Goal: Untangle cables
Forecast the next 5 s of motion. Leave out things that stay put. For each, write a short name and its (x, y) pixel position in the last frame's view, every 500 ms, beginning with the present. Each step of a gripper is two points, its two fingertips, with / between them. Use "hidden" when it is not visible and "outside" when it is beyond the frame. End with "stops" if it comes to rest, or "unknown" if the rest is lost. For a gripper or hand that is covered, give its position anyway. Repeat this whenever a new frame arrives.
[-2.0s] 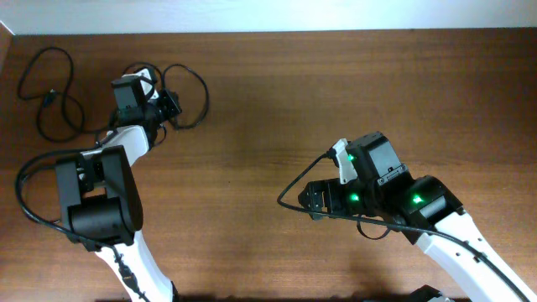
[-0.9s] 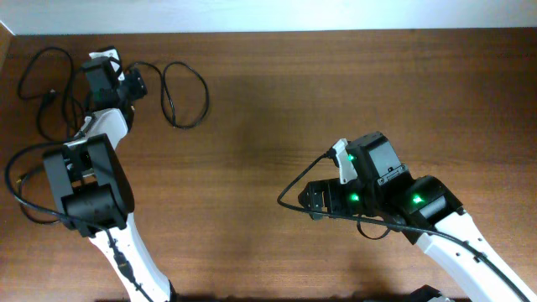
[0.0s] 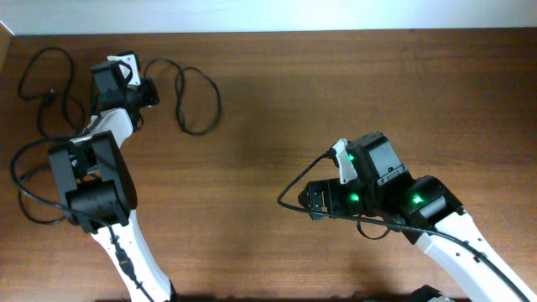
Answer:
short black USB cable: (185, 94) (196, 102) stops
robot's left gripper: (148, 83)/(149, 83) (156, 92)/(187, 87) (151, 68)/(191, 71) (152, 120)/(202, 138) (158, 178)/(206, 192) (143, 199)/(196, 210) (148, 209)/(199, 221) (156, 176)/(203, 185) (156, 181)/(200, 185) stops

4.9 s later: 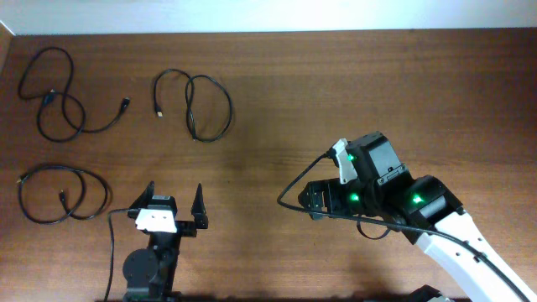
robot's right gripper: (301, 199)/(338, 192) (310, 192)/(349, 186) (368, 174)/(408, 180) (399, 196)/(448, 196) (425, 231)/(481, 229) (395, 179)/(443, 174) (378, 184)/(420, 179) stops

